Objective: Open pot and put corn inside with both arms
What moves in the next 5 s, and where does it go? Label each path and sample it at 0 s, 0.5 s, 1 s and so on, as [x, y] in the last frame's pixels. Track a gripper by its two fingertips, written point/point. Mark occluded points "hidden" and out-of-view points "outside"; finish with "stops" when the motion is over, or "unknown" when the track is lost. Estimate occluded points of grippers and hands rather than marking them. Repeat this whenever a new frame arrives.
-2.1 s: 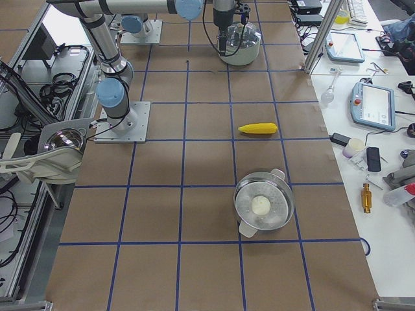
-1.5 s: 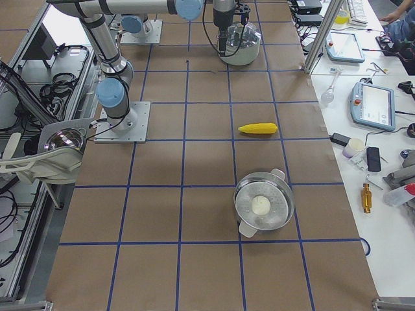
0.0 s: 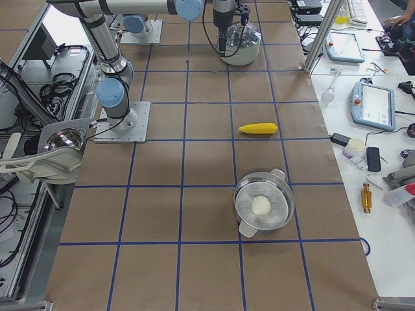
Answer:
robot's left gripper: outside outside outside outside outside outside outside outside/[239, 4] [244, 12]/[247, 20] [242, 19]/[244, 28] [241, 23]/[243, 31]

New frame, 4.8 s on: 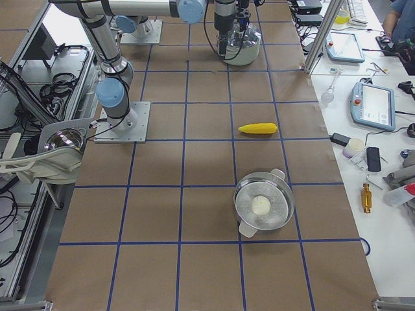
yellow corn cob: [258, 129] [258, 129] [258, 129] [258, 129] [258, 129] [258, 129] [259, 128] [261, 125] [262, 110] [261, 63] [248, 39]
glass pot lid: [239, 34] [240, 32] [241, 30] [239, 23] [236, 14] [233, 6] [231, 10] [227, 15] [225, 19] stops
robot's left gripper: [240, 22]/[242, 31] [241, 25]/[243, 31] [242, 24]/[244, 29] [243, 5]/[244, 10] outside outside [231, 6]/[232, 10] [227, 11]/[228, 15] [227, 12]/[228, 16] [229, 4]/[231, 11] outside
robot's right gripper: [223, 47]/[222, 60] [224, 50]/[223, 63] [227, 55]/[226, 68] [235, 72]/[236, 85] [249, 88]/[251, 102] [258, 108]/[261, 122] [260, 120]/[263, 133] [259, 126]/[261, 134] [265, 114]/[266, 120] [264, 63]/[264, 68] [250, 38]/[250, 41]

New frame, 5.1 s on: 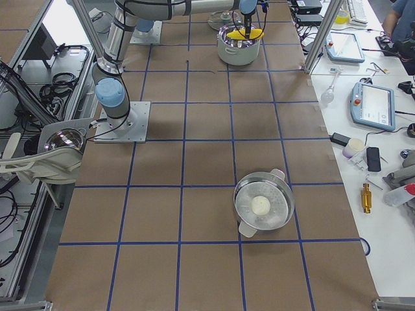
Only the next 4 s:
yellow corn cob: [246, 34] [242, 34] [238, 35] [241, 43] stops
robot's right gripper: [247, 35]/[247, 39] [239, 33]/[240, 36] [239, 35]/[240, 39] [239, 28]/[242, 37] [244, 29]/[246, 38] [237, 46]/[237, 57] [222, 52]/[221, 64] [219, 50]/[218, 62] [220, 49]/[218, 61]

